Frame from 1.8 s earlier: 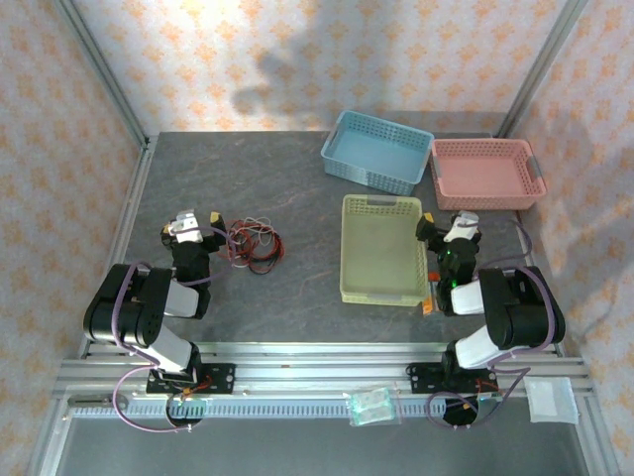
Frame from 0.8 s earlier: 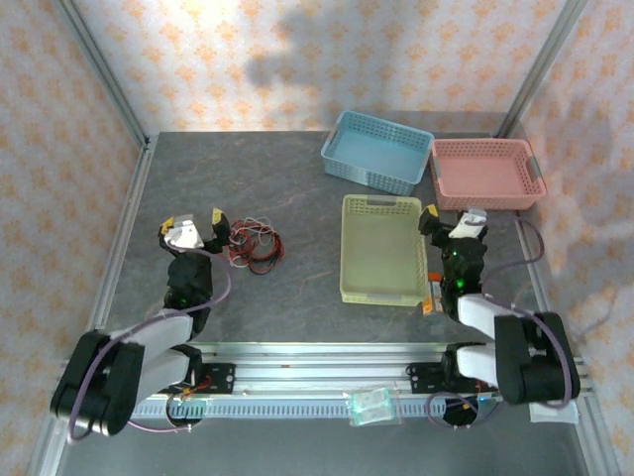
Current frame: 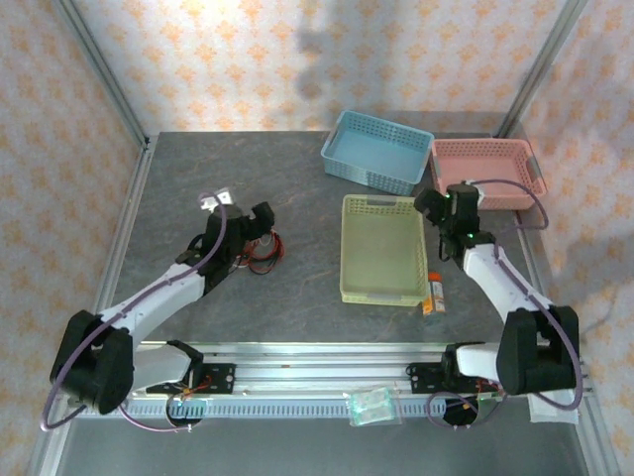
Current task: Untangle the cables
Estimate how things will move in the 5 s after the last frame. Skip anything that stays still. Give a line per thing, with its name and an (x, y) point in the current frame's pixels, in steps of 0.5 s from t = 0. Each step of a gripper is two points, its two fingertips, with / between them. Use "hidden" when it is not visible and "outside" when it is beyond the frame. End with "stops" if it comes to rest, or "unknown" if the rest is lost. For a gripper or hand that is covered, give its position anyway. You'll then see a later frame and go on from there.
blue plastic basket: (376, 152) (376, 152) (376, 152) (376, 152) (376, 152) (343, 154) (309, 157) (282, 166) (282, 166) (282, 166) (275, 163)
robot's left gripper: (232, 219)/(263, 207) (277, 215)/(308, 208) (277, 194)/(307, 184) (289, 177)/(319, 169) (291, 181)/(321, 175) (271, 186)/(301, 178) (251, 184)/(284, 177) (243, 187)/(277, 186) (265, 164)/(295, 175) (277, 178)/(297, 189) (282, 179)/(291, 185)
robot's right gripper: (427, 197)/(455, 217) (366, 214)/(393, 223) (365, 187)/(391, 195) (408, 163)/(427, 174) (415, 166)/(428, 173) (409, 170)/(412, 171) (353, 163)/(356, 163) (323, 150)/(341, 151) (349, 160)/(376, 165) (376, 194)/(404, 200) (380, 201)/(407, 207)

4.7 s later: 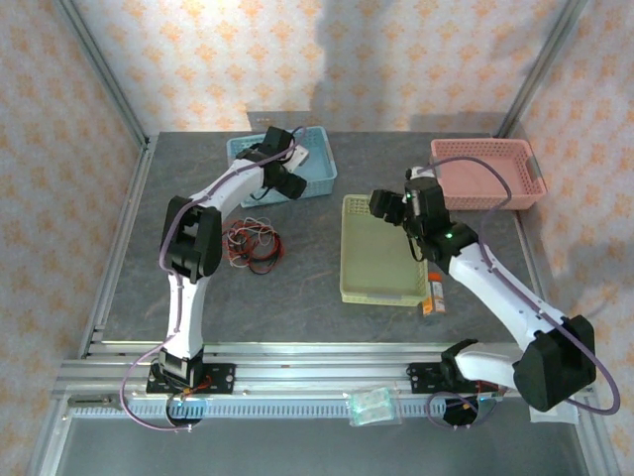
blue plastic basket: (281, 166) (271, 162) (239, 162) (235, 164) stops
green plastic basket: (383, 250) (383, 250) (383, 250) (383, 250) (383, 249) (376, 227) (352, 186) (321, 156) (308, 150) (306, 157) (306, 157)
robot's left gripper: (280, 178)/(297, 188) (283, 176)/(289, 180) (276, 158)/(277, 158) (260, 152)/(274, 150) (257, 157)/(280, 153) (258, 202)/(281, 200) (249, 199)/(271, 194) (246, 196)/(267, 190) (245, 198)/(267, 192) (276, 198)/(299, 196) (357, 204)/(378, 207)
robot's right gripper: (378, 196)/(406, 202) (381, 203)/(409, 209) (381, 215)/(409, 221) (395, 231)/(422, 239) (416, 245)/(435, 252) (418, 242)/(419, 242) (391, 189)/(392, 189) (350, 156)/(351, 156) (336, 154)/(342, 155) (351, 148)/(364, 151) (433, 157)/(449, 164)

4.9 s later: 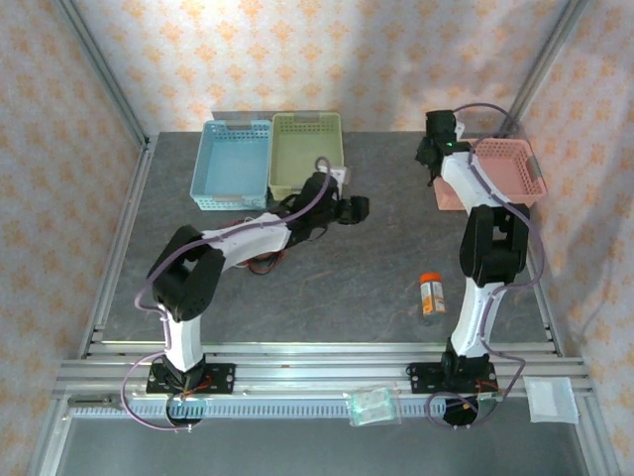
pink plastic basket: (486, 174) (486, 174) (468, 179) (431, 189) (423, 188) (424, 187) (422, 189) (419, 190) (412, 190) (404, 190) (405, 190)
robot's left gripper: (344, 201)/(365, 203) (371, 209)/(392, 212) (352, 206)/(373, 207) (333, 206)/(355, 208) (345, 197)/(367, 200) (356, 174)/(376, 177) (357, 173)/(376, 176) (357, 176)/(376, 179) (354, 178)/(374, 181) (348, 185)/(369, 189) (336, 185)/(356, 186)
robot's right gripper: (426, 154)/(440, 160) (432, 166)/(450, 175) (407, 174)/(426, 181) (365, 183)/(385, 189) (404, 197)/(422, 218) (410, 202)/(422, 231) (427, 207)/(432, 227) (430, 212)/(434, 221) (442, 205)/(443, 206) (441, 189)/(454, 198) (427, 205)/(442, 220)

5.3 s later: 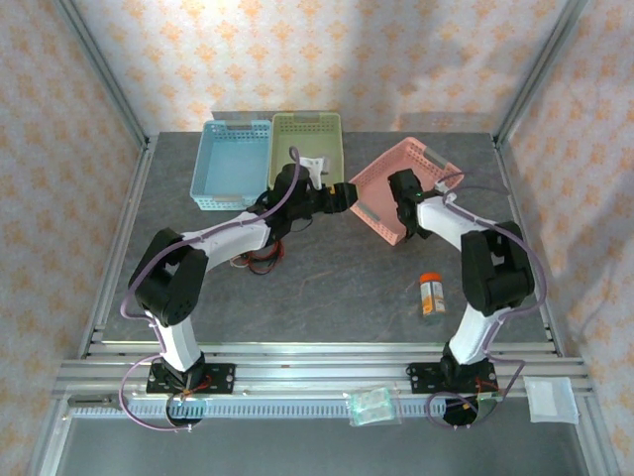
pink plastic basket: (406, 189) (409, 181) (396, 163) (386, 154) (379, 154) stops
red cable: (249, 246) (249, 246) (249, 246) (249, 246) (249, 246) (249, 246) (249, 246) (250, 247) (262, 253) (291, 270) (319, 289)
black cable: (258, 250) (258, 250) (258, 250) (258, 250) (258, 250) (258, 250) (258, 250) (258, 250) (270, 257) (297, 273) (327, 293)
white cable: (246, 247) (246, 247) (246, 247) (246, 247) (246, 247) (246, 247) (246, 247) (246, 247) (258, 253) (285, 268) (313, 286)
white cable: (257, 230) (257, 230) (257, 230) (257, 230) (257, 230) (257, 230) (257, 230) (257, 231) (269, 237) (298, 253) (331, 273)
robot's left gripper: (338, 190)/(357, 190) (333, 189)/(353, 189) (281, 166)/(301, 163) (264, 174)/(285, 169) (261, 178)/(282, 174) (231, 221)/(255, 213) (223, 228)/(253, 218) (226, 225)/(255, 216) (234, 235)/(262, 226) (267, 252)/(296, 249) (309, 269)/(335, 269)
robot's right gripper: (422, 214)/(431, 223) (433, 208)/(435, 209) (430, 177)/(432, 177) (416, 158)/(417, 158) (401, 155)/(416, 155) (388, 138)/(421, 142) (339, 194)/(373, 194) (354, 183)/(388, 186) (355, 183)/(389, 186) (369, 178)/(403, 186) (379, 200)/(405, 209)

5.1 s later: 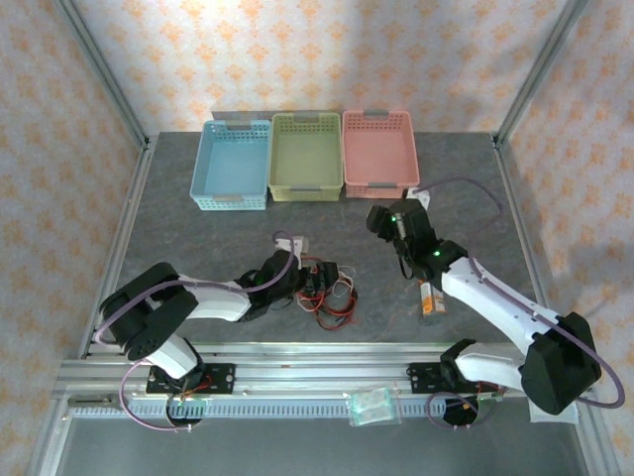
white cable: (318, 290) (318, 290) (318, 290) (318, 290) (318, 290) (319, 286) (320, 281) (330, 262) (346, 234) (363, 203) (392, 175)
robot's left gripper: (310, 267)/(336, 267) (286, 257)/(311, 255) (283, 281)/(307, 280) (292, 294)/(315, 293) (288, 289)/(313, 287) (291, 275)/(318, 272) (296, 264)/(325, 261) (297, 265)/(327, 262) (301, 269)/(330, 267) stops
robot's right gripper: (377, 212)/(401, 219) (338, 270)/(355, 272) (320, 291)/(339, 288) (330, 281)/(344, 274) (335, 274)/(337, 273) (334, 260)/(334, 260) (333, 253)/(333, 253) (342, 238)/(342, 238) (363, 212)/(363, 212) (391, 179)/(391, 179) (434, 146)/(434, 146)

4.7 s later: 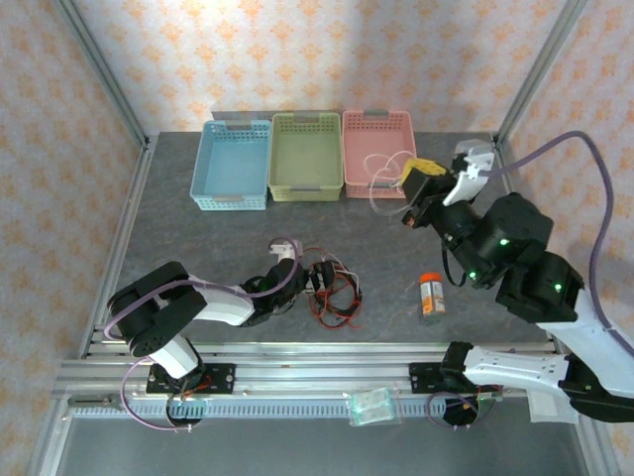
white cable: (389, 179) (394, 173) (382, 175) (377, 162) (378, 156) (385, 159) stops
robot's left gripper: (301, 269)/(329, 266) (296, 270)/(325, 266) (282, 227)/(314, 223) (289, 195)/(321, 192) (317, 183)/(346, 180) (319, 184)/(348, 181) (320, 199)/(349, 196) (310, 237)/(340, 241) (297, 264)/(327, 266) (295, 276)/(325, 277) (296, 277)/(325, 277)
robot's right gripper: (410, 162)/(410, 162) (428, 145)/(428, 145) (394, 139)/(394, 139) (386, 115)/(386, 115) (390, 106)/(390, 106) (386, 128)/(395, 132) (383, 150)/(395, 154) (375, 197)/(385, 199) (358, 244)/(373, 244) (352, 254)/(365, 252) (342, 258)/(355, 256)

